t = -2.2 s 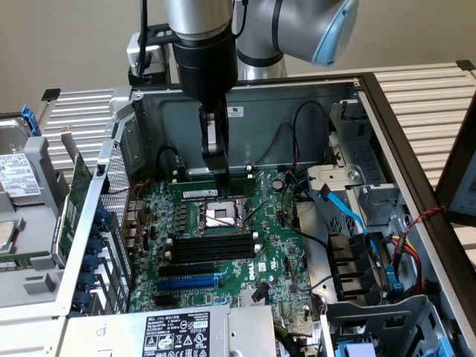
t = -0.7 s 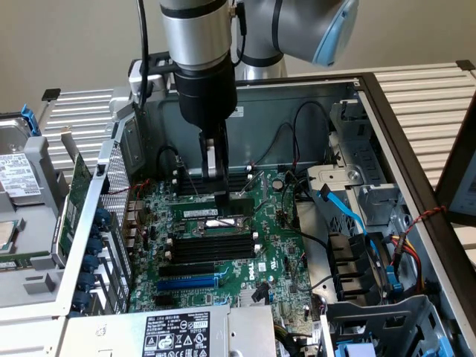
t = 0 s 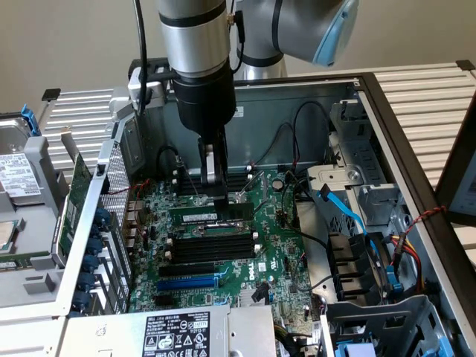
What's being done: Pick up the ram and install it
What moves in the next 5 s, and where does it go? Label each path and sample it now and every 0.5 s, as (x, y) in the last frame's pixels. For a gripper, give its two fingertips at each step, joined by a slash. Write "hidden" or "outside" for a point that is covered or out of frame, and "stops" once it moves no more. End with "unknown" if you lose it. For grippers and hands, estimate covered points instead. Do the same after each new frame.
green RAM stick: (212, 214) (212, 216) (212, 217) (212, 218) (213, 221) (213, 224) (213, 227) (212, 229) stops
black robot gripper: (221, 213)/(221, 209) (221, 214)/(221, 210) (221, 215)/(221, 211) (221, 216)/(221, 212) (221, 218)/(221, 215) (222, 222)/(222, 218) (222, 225)/(222, 221) (221, 226)/(221, 223) stops

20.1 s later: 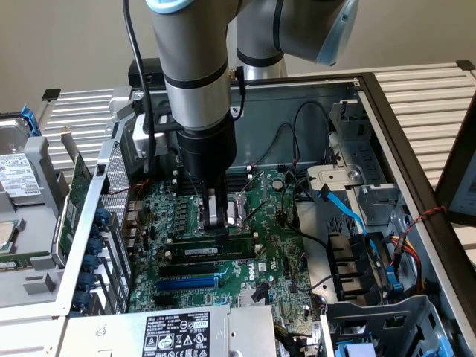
black robot gripper: (222, 245)/(221, 235) (218, 245)/(218, 235) (215, 245)/(215, 235) (213, 244)/(213, 234) (211, 244)/(211, 234) (210, 243)/(210, 234) (209, 243)/(209, 234) (209, 241)/(209, 233) (209, 237)/(209, 231) (209, 234)/(209, 230) (209, 231)/(209, 228)

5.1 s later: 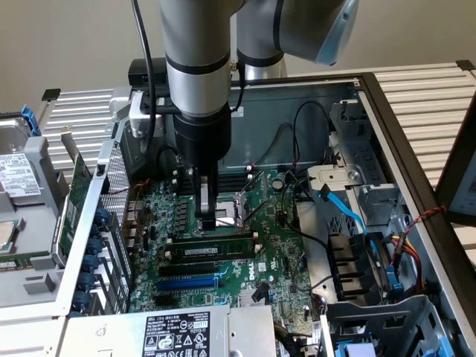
black robot gripper: (209, 231)/(209, 228) (212, 234)/(212, 231) (213, 237)/(213, 234) (214, 239)/(214, 236) (214, 240)/(214, 237) stops

